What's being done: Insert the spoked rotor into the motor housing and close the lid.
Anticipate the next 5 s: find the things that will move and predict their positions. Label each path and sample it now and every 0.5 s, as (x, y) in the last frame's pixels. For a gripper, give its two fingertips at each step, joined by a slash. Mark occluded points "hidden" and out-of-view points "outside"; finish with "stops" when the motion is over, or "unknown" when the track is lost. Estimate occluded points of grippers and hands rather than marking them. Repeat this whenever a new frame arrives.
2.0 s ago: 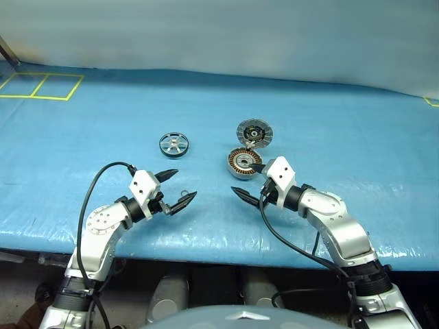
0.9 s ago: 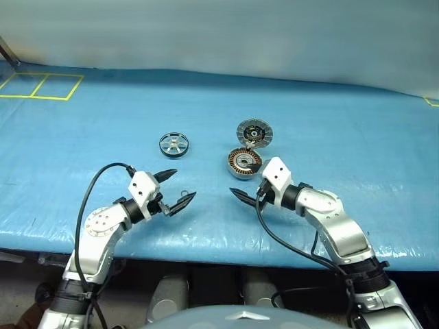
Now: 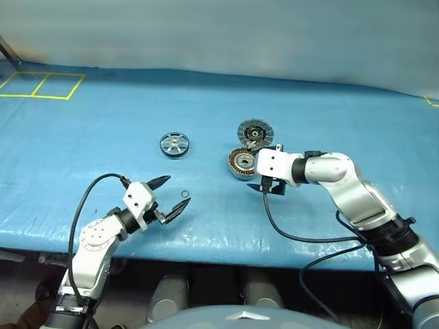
motor housing with copper coils: (245, 164) (245, 164) (245, 164) (240, 168) (228, 180) (217, 195) (212, 197) stops
round motor lid: (254, 133) (254, 133) (255, 134) (251, 139) (241, 151) (228, 164) (219, 166) stops
left gripper: (171, 176)/(191, 197) (172, 181)/(193, 201) (170, 183)/(192, 203) (165, 185)/(186, 205) (158, 187)/(180, 207) (158, 188)/(180, 208) (163, 186)/(183, 206) (177, 178)/(193, 202) (180, 180)/(193, 198) (185, 184)/(193, 195) (187, 187)/(192, 194)
right gripper: (250, 151)/(246, 184) (247, 150)/(248, 185) (247, 157)/(249, 185) (242, 168)/(244, 185) (232, 181)/(234, 199) (222, 195)/(225, 213) (208, 185)/(205, 219) (242, 188)/(230, 213) (245, 190)/(233, 214) (246, 192)/(233, 215) (247, 193)/(234, 217)

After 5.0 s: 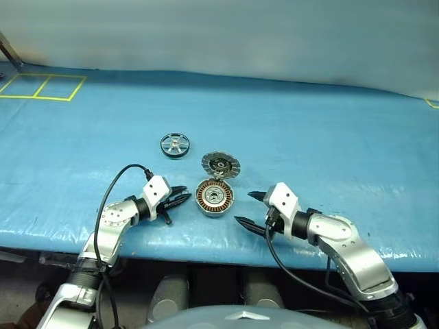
small metal ring: (185, 192) (179, 191) (197, 189) (208, 190) (214, 193) stops
left gripper: (187, 187)/(192, 194) (181, 187)/(185, 194) (200, 184)/(201, 194) (211, 185)/(212, 195) (218, 188)/(219, 198) (217, 188)/(218, 198) (217, 188)/(217, 198) (219, 182)/(220, 202) (217, 189)/(217, 193) stops

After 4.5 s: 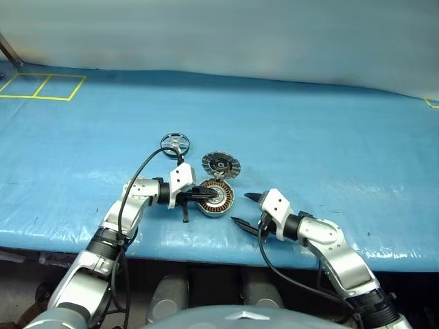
left gripper: (217, 193)/(217, 195) (217, 191)/(216, 195) (217, 190)/(215, 194) (216, 192)/(215, 195) (217, 195)/(215, 199) (173, 138)/(174, 162) (175, 129)/(165, 142) (178, 135)/(166, 151) stops
right gripper: (244, 195)/(230, 217) (243, 192)/(229, 214) (242, 190)/(228, 212) (242, 189)/(227, 210) (240, 189)/(225, 210) (237, 187)/(224, 210) (235, 190)/(222, 213) (242, 195)/(230, 219) stops

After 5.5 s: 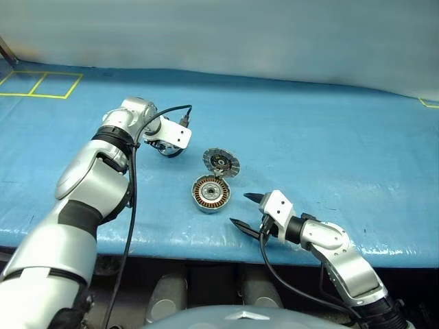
left gripper: (176, 138)/(163, 151) (174, 141)/(167, 149) (172, 143)/(169, 149) (176, 141)/(163, 158) (180, 136)/(168, 151) (179, 135)/(167, 151) (180, 132)/(175, 141) (180, 140)/(174, 150) stops

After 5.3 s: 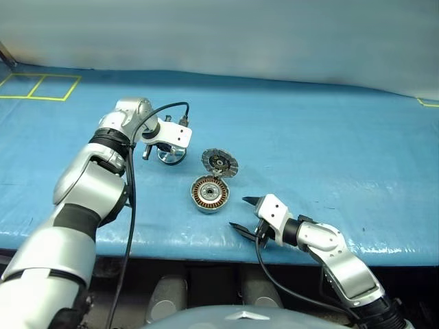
spoked rotor: (171, 152) (167, 161) (167, 160) (166, 159) (166, 161) (164, 164) (165, 166) (167, 171) (180, 173) (194, 174) (205, 177)
left gripper: (174, 145)/(170, 152) (172, 152)/(163, 165) (172, 146)/(161, 161) (171, 142)/(162, 156) (171, 147)/(161, 161) (169, 154)/(158, 169) (167, 158)/(160, 172) (165, 163)/(162, 175) (178, 165)/(174, 178) (191, 167)/(187, 181) (202, 170)/(198, 183)

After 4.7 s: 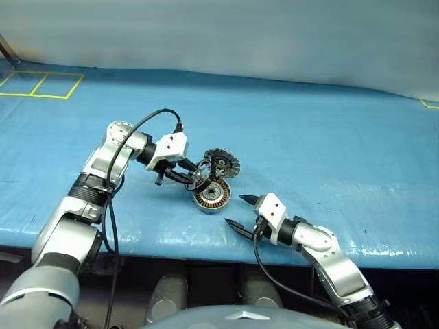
round motor lid: (222, 162) (222, 162) (219, 161) (218, 160) (221, 162) (221, 163) (220, 163) (218, 164) (212, 180) (208, 192) (208, 192)
spoked rotor: (200, 175) (209, 178) (208, 182) (207, 183) (210, 191) (209, 192) (209, 192) (208, 192) (208, 192) hidden hidden
left gripper: (198, 169)/(193, 183) (205, 171)/(200, 184) (205, 174)/(199, 187) (205, 174)/(198, 188) (213, 164)/(203, 187) (191, 177)/(189, 201) (189, 173)/(193, 197) (180, 177)/(189, 197) (171, 173)/(184, 192) (173, 173)/(186, 191) (177, 175)/(190, 193)
right gripper: (239, 196)/(224, 218) (240, 196)/(226, 218) (240, 195)/(225, 217) (240, 195)/(225, 217) (239, 194)/(224, 215) (252, 181)/(241, 192) (248, 155)/(243, 158) (226, 144)/(223, 147) (211, 169)/(208, 173) (209, 182)/(203, 189) (212, 175)/(202, 189)

